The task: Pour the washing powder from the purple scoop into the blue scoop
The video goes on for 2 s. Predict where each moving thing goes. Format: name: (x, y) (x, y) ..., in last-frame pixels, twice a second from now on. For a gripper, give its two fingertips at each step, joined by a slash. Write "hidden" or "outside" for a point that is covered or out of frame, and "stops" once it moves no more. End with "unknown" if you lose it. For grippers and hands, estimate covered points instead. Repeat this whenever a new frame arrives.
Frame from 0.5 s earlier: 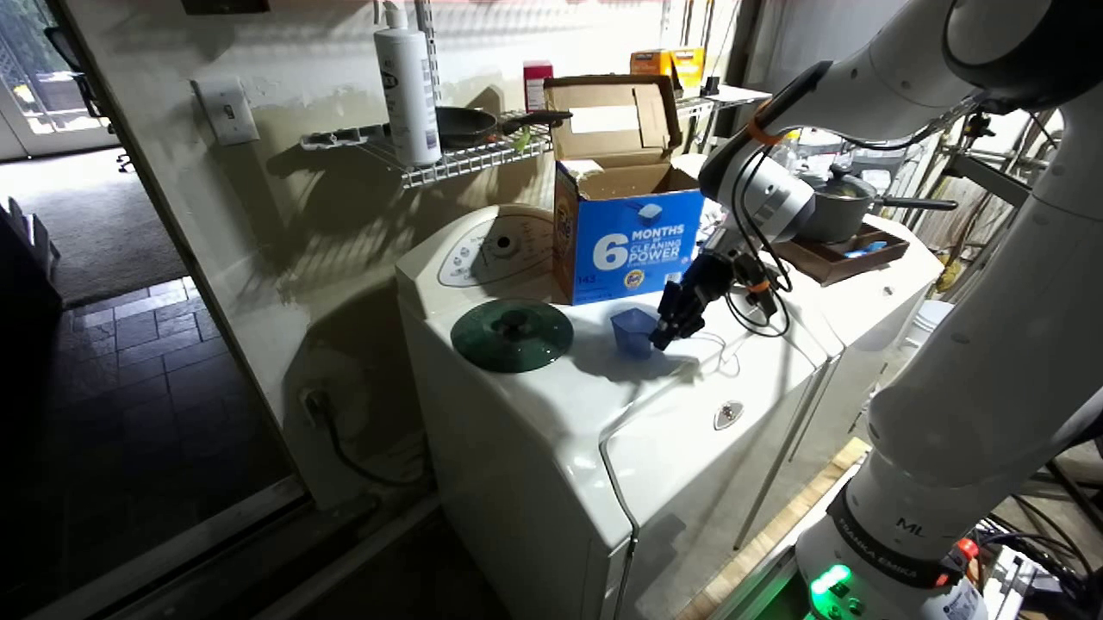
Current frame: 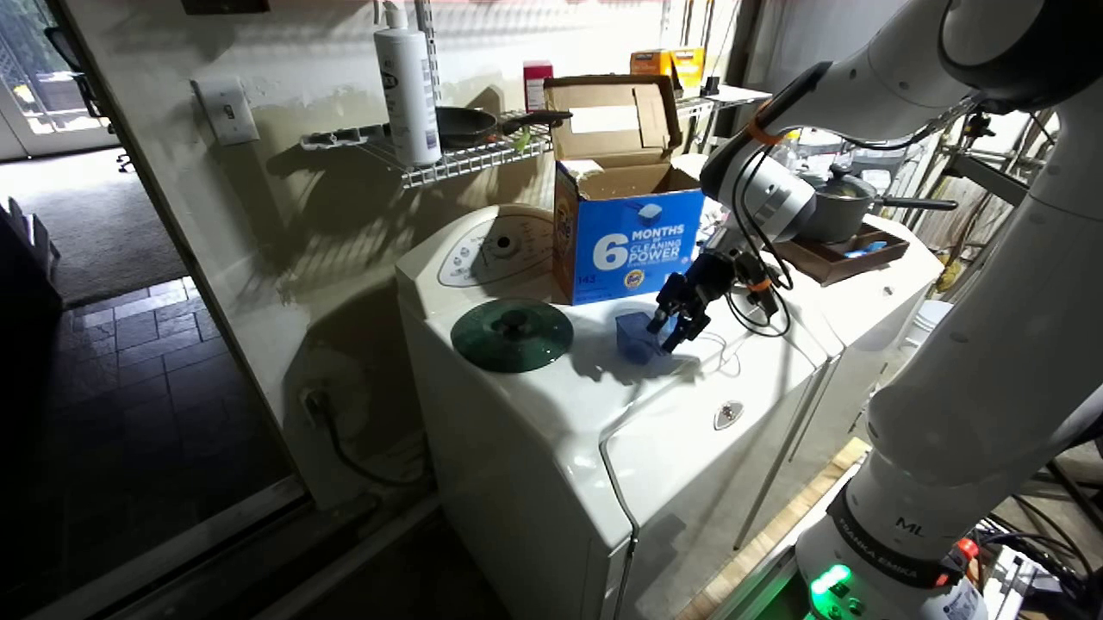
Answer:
gripper: (668, 352)/(654, 336) (669, 344)/(647, 321) (672, 327)/(636, 310) stops

